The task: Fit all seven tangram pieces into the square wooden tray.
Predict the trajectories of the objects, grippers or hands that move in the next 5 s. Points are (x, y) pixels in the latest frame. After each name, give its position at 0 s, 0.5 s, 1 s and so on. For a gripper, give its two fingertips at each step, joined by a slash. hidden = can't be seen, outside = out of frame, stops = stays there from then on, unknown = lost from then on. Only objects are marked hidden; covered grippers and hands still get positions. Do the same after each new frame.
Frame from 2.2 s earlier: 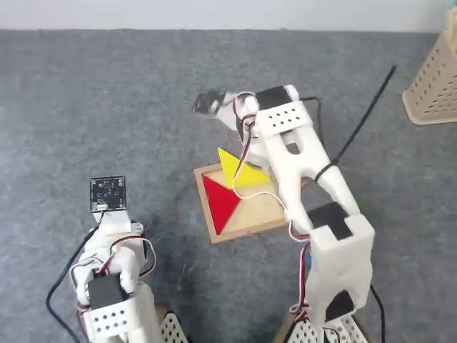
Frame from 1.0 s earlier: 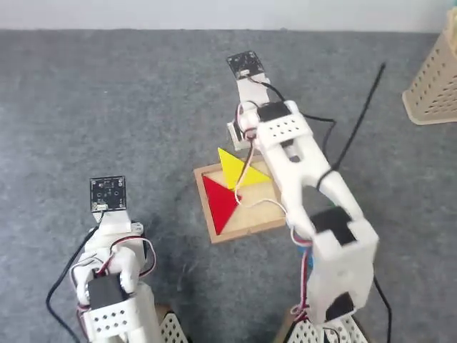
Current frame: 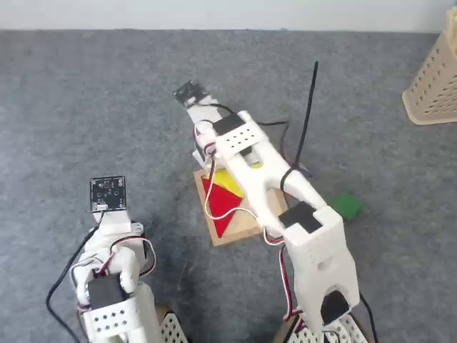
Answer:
right gripper: (215, 167)/(227, 159) (253, 174)/(266, 168) (290, 181)/(304, 177) (305, 194)/(321, 189) (302, 191)/(318, 185) (286, 185)/(302, 178) (280, 183)/(296, 176) (281, 179)/(299, 172) (282, 173)/(302, 167) stops

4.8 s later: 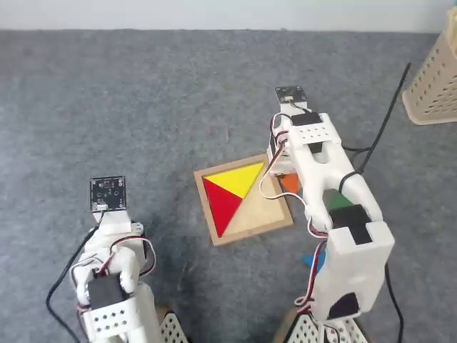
orange parallelogram: (290, 177) (289, 177) (289, 177) (287, 178) (295, 178) (295, 177) (282, 182) (265, 186) (257, 189) (251, 206) (243, 219)
green square: (337, 203) (343, 201) (350, 203) (339, 205) (340, 205) (341, 204) (343, 207) (346, 206) stops
right gripper: (281, 172)/(301, 166) (289, 170)/(308, 165) (301, 162)/(320, 159) (279, 175)/(301, 169) (284, 179)/(302, 173) (286, 179)/(303, 173) (275, 184)/(292, 176) (261, 193)/(275, 182) (253, 197)/(267, 185) (253, 214)/(258, 198) (248, 226)/(247, 209)

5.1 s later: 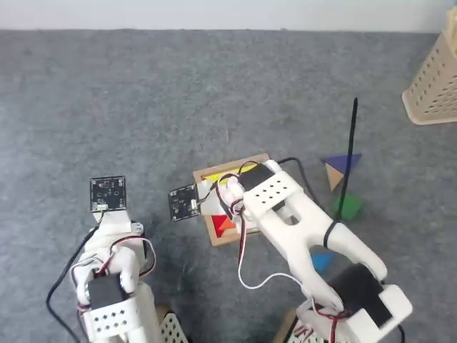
square wooden tray: (243, 200) (243, 200) (243, 200) (243, 200) (243, 200) (243, 200) (243, 200) (252, 191) stops
yellow triangle: (236, 179) (236, 179) (236, 179) (236, 179) (236, 179) (236, 179) (236, 179) (248, 171) stops
red triangle: (221, 204) (221, 204) (221, 204) (221, 204) (221, 204) (221, 204) (221, 204) (229, 192) stops
orange parallelogram: (241, 221) (241, 221) (241, 222) (241, 223) (241, 223) (241, 223) (241, 223) (246, 213) stops
right gripper: (247, 228)/(245, 211) (247, 228)/(246, 210) (248, 228)/(250, 211) (248, 229)/(255, 212) (258, 212)/(269, 199) (271, 190)/(286, 182) (272, 189)/(288, 182) (281, 186)/(298, 182) (288, 178)/(305, 174) (322, 177)/(340, 177) (329, 179)/(346, 179)

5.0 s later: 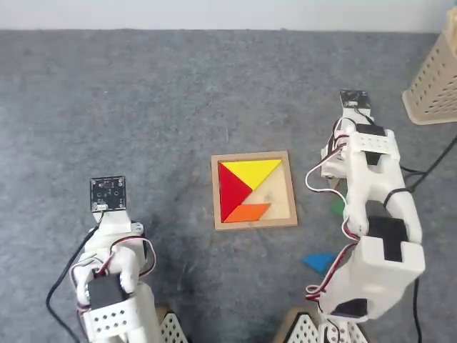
small tan triangle: (333, 176) hidden hidden hidden hidden (253, 199) stops
right gripper: (329, 179)/(346, 179) (321, 181)/(339, 180) (311, 178)/(328, 175) (277, 190)/(284, 179) (260, 201)/(261, 187) (255, 203)/(254, 189) (254, 204)/(253, 188) (248, 201)/(255, 187) (248, 200)/(259, 188) (253, 201)/(264, 190) (255, 200)/(265, 190)

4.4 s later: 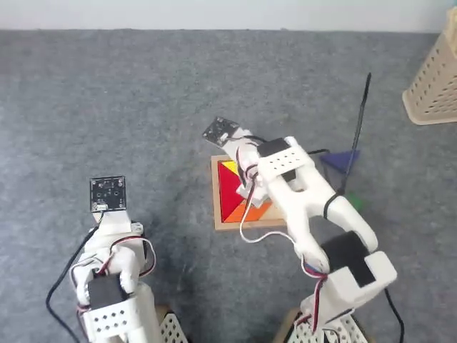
right gripper: (253, 202)/(264, 190) (254, 201)/(265, 190) (256, 200)/(266, 190) (257, 199)/(268, 189) (253, 202)/(263, 192) (250, 204)/(260, 195) (252, 212)/(262, 203) (250, 224)/(260, 215) (258, 225)/(268, 216) (299, 217)/(314, 211) (330, 211)/(352, 208)

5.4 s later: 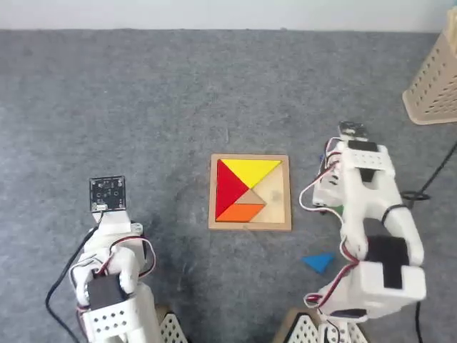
green square: (347, 206) (344, 205) (338, 202) (333, 201) (333, 202) (328, 204) (325, 209) (318, 201) (295, 193) (275, 191) (272, 190)
right gripper: (326, 204)/(355, 204) (331, 200)/(359, 204) (323, 202)/(353, 204) (315, 200)/(347, 201) (321, 200)/(350, 202) (310, 198)/(343, 196) (310, 210)/(339, 200) (304, 207)/(331, 195) (283, 201)/(307, 185) (265, 201)/(285, 181) (262, 200)/(283, 180)

